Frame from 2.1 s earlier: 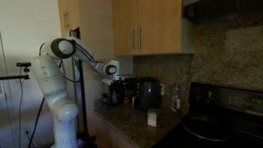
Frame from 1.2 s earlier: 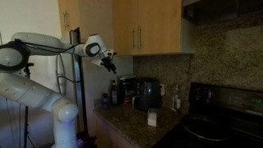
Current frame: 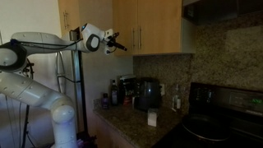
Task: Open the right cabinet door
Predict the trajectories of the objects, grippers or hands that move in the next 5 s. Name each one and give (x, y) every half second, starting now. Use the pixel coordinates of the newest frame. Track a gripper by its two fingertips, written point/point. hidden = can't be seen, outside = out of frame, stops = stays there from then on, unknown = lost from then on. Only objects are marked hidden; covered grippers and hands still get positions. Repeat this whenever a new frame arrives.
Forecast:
gripper: (127, 50)/(122, 48) (131, 37)/(125, 36) (135, 38)/(129, 37) (138, 40)/(131, 39) (140, 35)/(134, 35) (145, 40)/(140, 40) (142, 40)/(141, 40) (142, 40)/(142, 40) (140, 39)/(140, 39) (139, 39)/(139, 39) (137, 38)/(137, 38)

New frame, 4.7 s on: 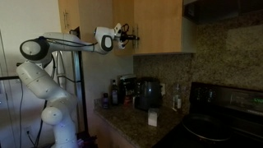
wooden cabinet door with metal handle: (158, 26) (156, 26) (154, 26) (152, 26) stops
gripper: (139, 39)/(139, 39) (136, 38)/(135, 38) (131, 32)/(131, 32) (132, 32)/(132, 32) (130, 30)/(130, 30) (128, 26)/(128, 26) (131, 24)/(131, 24) (132, 29)/(132, 29) (107, 67)/(113, 63) (93, 74)/(98, 68) (114, 57)/(113, 55)

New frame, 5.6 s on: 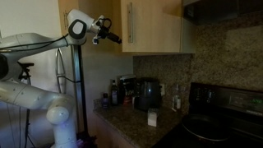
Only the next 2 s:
wooden cabinet door with metal handle: (151, 25) (151, 25) (152, 25) (160, 25) (166, 25)
gripper: (123, 42)/(121, 43) (127, 29)/(125, 32) (130, 27)/(130, 30) (140, 30)/(141, 31) (149, 49)/(152, 44)

